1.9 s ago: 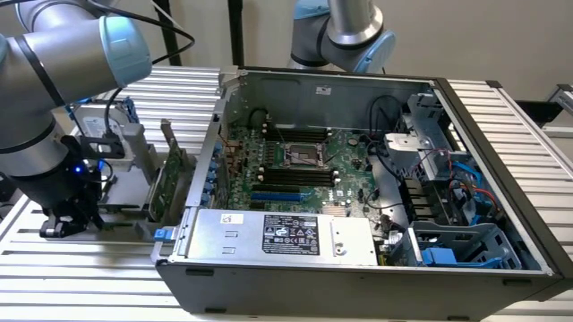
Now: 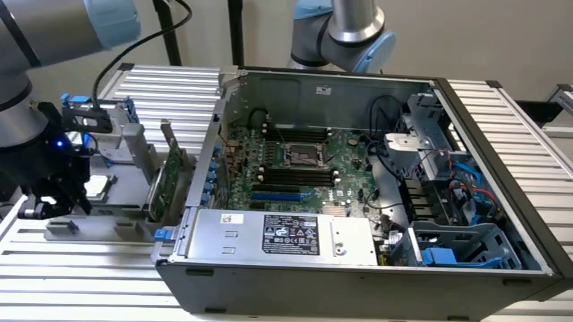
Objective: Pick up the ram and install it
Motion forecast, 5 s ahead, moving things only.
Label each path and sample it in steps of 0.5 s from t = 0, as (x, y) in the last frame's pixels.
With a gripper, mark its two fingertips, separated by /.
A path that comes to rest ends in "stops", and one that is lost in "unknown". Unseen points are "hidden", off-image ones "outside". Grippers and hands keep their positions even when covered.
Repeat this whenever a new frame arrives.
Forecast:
green RAM stick: (84, 212) (81, 204) (78, 195) (79, 185) (85, 175) (94, 164) (105, 155) (121, 149) (139, 149) (158, 149) (179, 149)
gripper: (83, 212)/(83, 212) (77, 203)/(77, 203) (74, 194)/(74, 194) (78, 185)/(78, 185) (88, 175)/(88, 175) (99, 164)/(99, 164) (111, 152)/(111, 152) (127, 148)/(127, 148) (146, 148)/(146, 148) (164, 148)/(164, 148) (183, 148)/(183, 148)

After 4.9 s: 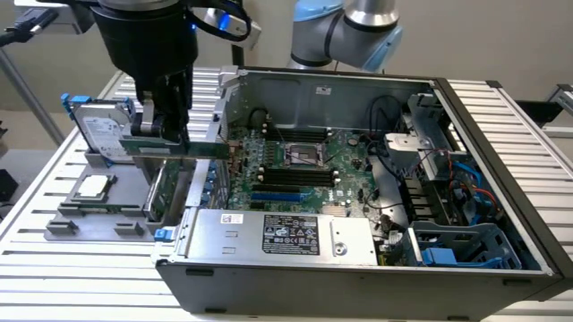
green RAM stick: (176, 149) (191, 149) (209, 150) (227, 150) (247, 152) (267, 154) (283, 153) (293, 148) (298, 142) (301, 136) (302, 134)
gripper: (179, 148)/(179, 148) (198, 148)/(198, 148) (216, 149)/(216, 149) (234, 149)/(234, 149) (252, 151)/(252, 151) (270, 154)/(270, 154) (287, 155)/(287, 155) (297, 149)/(297, 149) (302, 142)/(302, 142) (304, 136)/(304, 136) (305, 131)/(305, 131)

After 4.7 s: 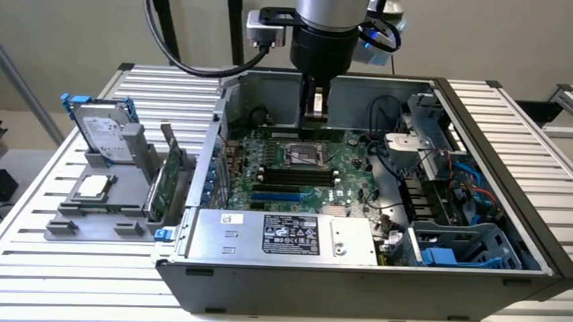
green RAM stick: (302, 134) (302, 133) (302, 132) (303, 131) (303, 131) (303, 132) (303, 135) (303, 137) (303, 140) (302, 144) (302, 148)
gripper: (304, 134)/(304, 134) (305, 130)/(305, 130) (305, 131)/(305, 131) (305, 132)/(305, 132) (305, 132)/(305, 132) (305, 132)/(305, 132) (305, 132)/(305, 132) (304, 136)/(304, 136) (304, 140)/(304, 140) (305, 144)/(305, 144) (305, 147)/(305, 147)

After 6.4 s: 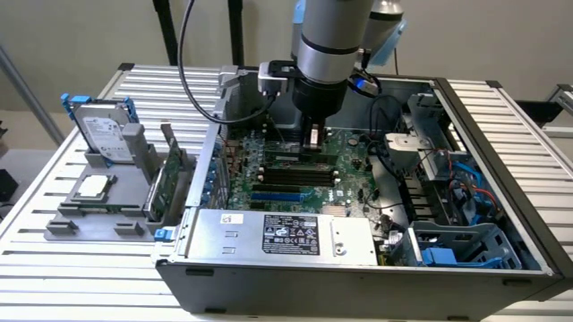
green RAM stick: (301, 158) (301, 162) (300, 165) (300, 168) (300, 171) stops
gripper: (304, 158)/(304, 158) (303, 161)/(303, 161) (303, 165)/(303, 165) (303, 168)/(303, 168) (303, 172)/(303, 172) stops

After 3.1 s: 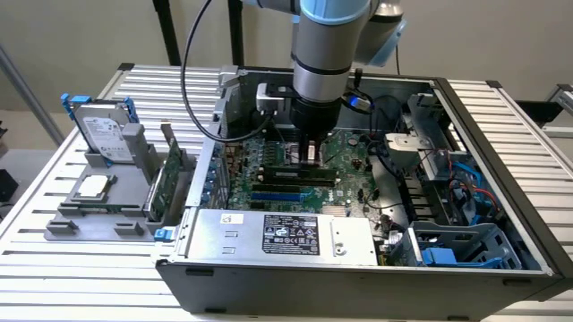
gripper: (303, 174)/(303, 174) (302, 174)/(302, 174) (302, 174)/(302, 174) (302, 175)/(302, 175) (302, 175)/(302, 175) (302, 175)/(302, 175) (301, 175)/(301, 175) (301, 176)/(301, 176) (301, 156)/(302, 189) (302, 155)/(302, 188) (302, 150)/(303, 182)

